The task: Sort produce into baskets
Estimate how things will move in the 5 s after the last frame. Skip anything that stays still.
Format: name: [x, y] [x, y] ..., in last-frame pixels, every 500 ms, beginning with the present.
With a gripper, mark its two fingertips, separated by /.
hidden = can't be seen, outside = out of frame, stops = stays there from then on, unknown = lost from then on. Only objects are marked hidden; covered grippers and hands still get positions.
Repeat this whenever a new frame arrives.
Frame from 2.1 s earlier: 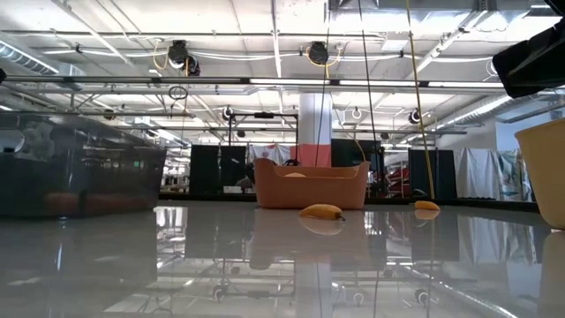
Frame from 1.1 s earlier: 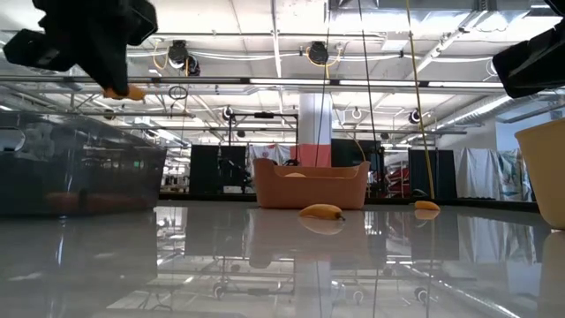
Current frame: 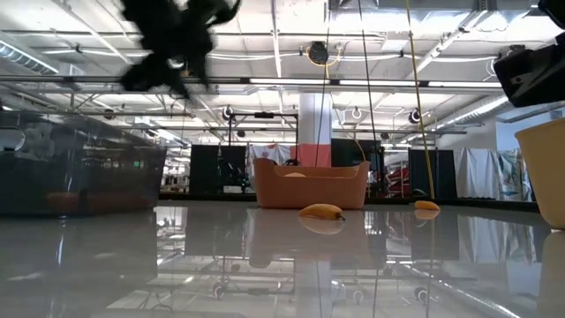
small orange pepper: [427, 206] [427, 206] [427, 206] [427, 206] [427, 206] [427, 206] [427, 206] [428, 206] [428, 206] [433, 192] [417, 130]
robot's left gripper: [198, 111]/[211, 101] [314, 88]/[323, 76] [416, 122]/[425, 121] [418, 157]/[426, 159] [408, 167]/[415, 169] [391, 133]/[397, 131] [347, 114]/[351, 110] [318, 85]/[323, 81] [295, 60]/[301, 57] [255, 55]/[260, 53] [362, 83]/[367, 72]
robot's right gripper: [517, 101]/[517, 101] [498, 94]/[498, 95] [501, 118]/[500, 118] [498, 122]/[498, 123] [461, 138]/[461, 138] [441, 155]/[441, 155] [428, 187]/[434, 187] [424, 210]/[435, 209] [432, 217]/[438, 216] [439, 207]/[439, 207] [413, 133]/[413, 134]

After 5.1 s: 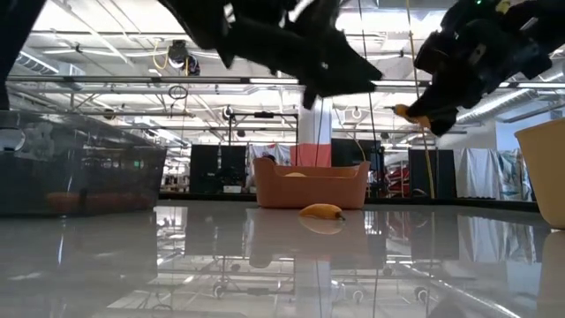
small orange pepper: [412, 116] [412, 112] [412, 110] [412, 108] [412, 106] [409, 103] [410, 105] [408, 107] [408, 118] [356, 115] [258, 104]
robot's left gripper: [375, 86]/[381, 76] [391, 101]/[397, 92] [388, 105]/[394, 96] [393, 92]/[396, 81] [391, 97]/[395, 86] [391, 100]/[393, 91] [391, 100]/[393, 91] [391, 99]/[393, 93] [391, 100]/[391, 100] [356, 114]/[356, 114] [266, 70]/[266, 70]
robot's right gripper: [406, 119]/[406, 119] [406, 111]/[405, 111] [407, 112]/[407, 112] [409, 112]/[409, 112] [406, 109]/[406, 110] [402, 103]/[402, 104] [405, 108]/[405, 108] [403, 108]/[400, 113] [404, 106]/[399, 115] [409, 106]/[400, 122] [411, 103]/[401, 121]

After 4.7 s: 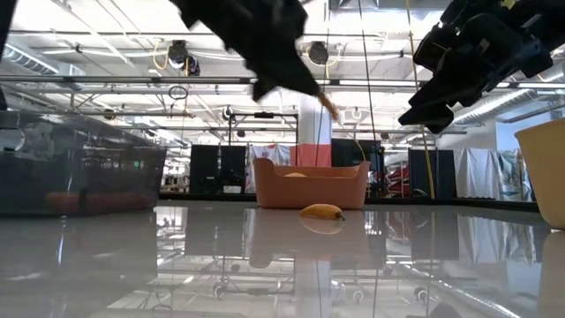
small orange pepper: [328, 105] [211, 102] [155, 101] [113, 103] hidden hidden hidden hidden hidden hidden hidden
small orange pepper: [321, 212] [321, 212] [321, 212] [321, 212] [321, 212] [321, 212] [321, 212] [321, 212] [321, 212] [321, 212] [322, 191]
robot's left gripper: [321, 92]/[321, 92] [213, 79]/[213, 79] [140, 85]/[140, 85] [114, 84]/[114, 84] [110, 95]/[113, 93] [138, 94]/[142, 89] [307, 28]/[310, 17] [354, 124]/[360, 120] [352, 165]/[353, 172] [328, 181]/[323, 189] [324, 211]/[318, 218]
robot's right gripper: [409, 105]/[400, 122] [416, 99]/[405, 118] [436, 96]/[420, 118] [458, 116]/[439, 139] [484, 140]/[460, 162] [473, 138]/[451, 159] [470, 119]/[453, 146] [515, 110]/[491, 138] [530, 157]/[502, 178] [527, 112]/[492, 138] [525, 93]/[490, 122]

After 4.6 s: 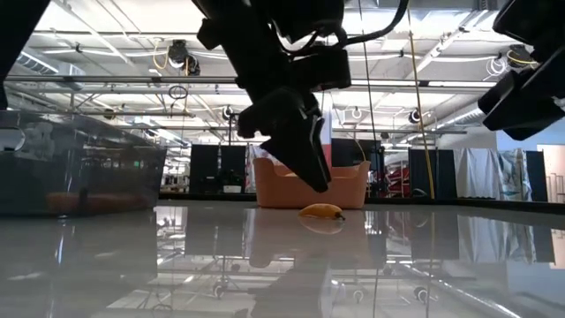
small orange pepper: [321, 212] [322, 186] [323, 161] [224, 100] [120, 82] [84, 119] [79, 170] [78, 193] stops
robot's left gripper: [329, 181]/[324, 189] [324, 212]/[318, 218] [316, 197]/[316, 197] [232, 74]/[231, 74] [115, 87]/[115, 87] [79, 126]/[79, 126] [84, 125]/[77, 128] [85, 125]/[78, 128] [90, 125]/[84, 128] [94, 125]/[88, 128] [104, 126]/[99, 129]
robot's right gripper: [526, 100]/[490, 128] [525, 93]/[490, 122] [545, 88]/[504, 122] outside outside outside outside outside outside outside outside

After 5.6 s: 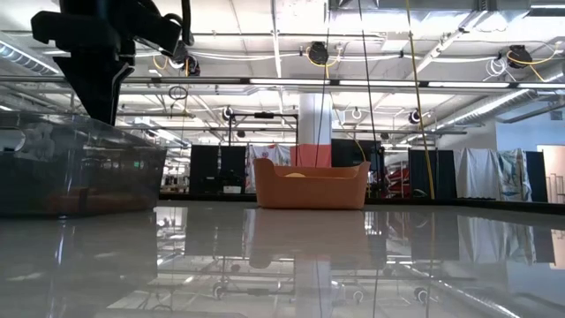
robot's left gripper: [110, 127]/[106, 130] [114, 127]/[109, 130] [122, 127]/[118, 130] [170, 93]/[170, 90] [210, 57]/[210, 51] [173, 68]/[171, 59] [157, 74]/[154, 64] [155, 87]/[152, 77] [150, 86]/[143, 74] [149, 100]/[144, 89] [149, 101]/[144, 90]
robot's right gripper: outside outside outside outside outside outside [442, 69]/[442, 69] [445, 103]/[445, 103] [437, 118]/[437, 118] stops

